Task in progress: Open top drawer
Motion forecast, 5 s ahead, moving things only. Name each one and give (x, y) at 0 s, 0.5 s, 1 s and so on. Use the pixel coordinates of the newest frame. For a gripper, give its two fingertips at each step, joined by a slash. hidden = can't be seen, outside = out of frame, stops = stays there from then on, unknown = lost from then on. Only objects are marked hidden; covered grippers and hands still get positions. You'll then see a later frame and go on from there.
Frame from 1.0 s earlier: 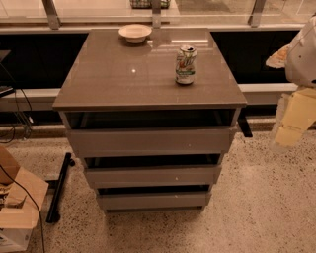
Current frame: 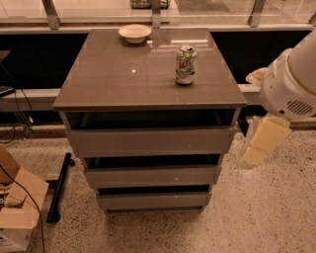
gray cabinet drawer: (151, 135) (151, 135) (151, 135) (151, 135) (151, 135) (151, 135) (151, 135) (151, 136) (151, 137) (151, 143) (151, 148)
white gripper with yellow fingers: (247, 79)/(244, 166) (234, 95)/(228, 174) (225, 108)/(219, 177) (218, 114)/(209, 178) (211, 120)/(199, 179) (205, 120)/(193, 173) (199, 118)/(188, 164) (193, 118)/(184, 155) (190, 126)/(185, 147) (191, 131)/(187, 154) (193, 136)/(189, 161)

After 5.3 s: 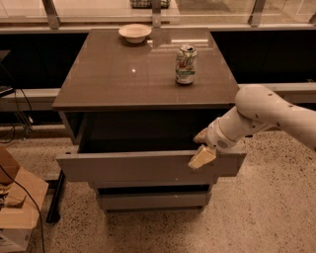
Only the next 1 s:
white gripper with yellow fingers: (194, 140)/(191, 166) (199, 134)/(194, 178) (203, 143)/(197, 186)

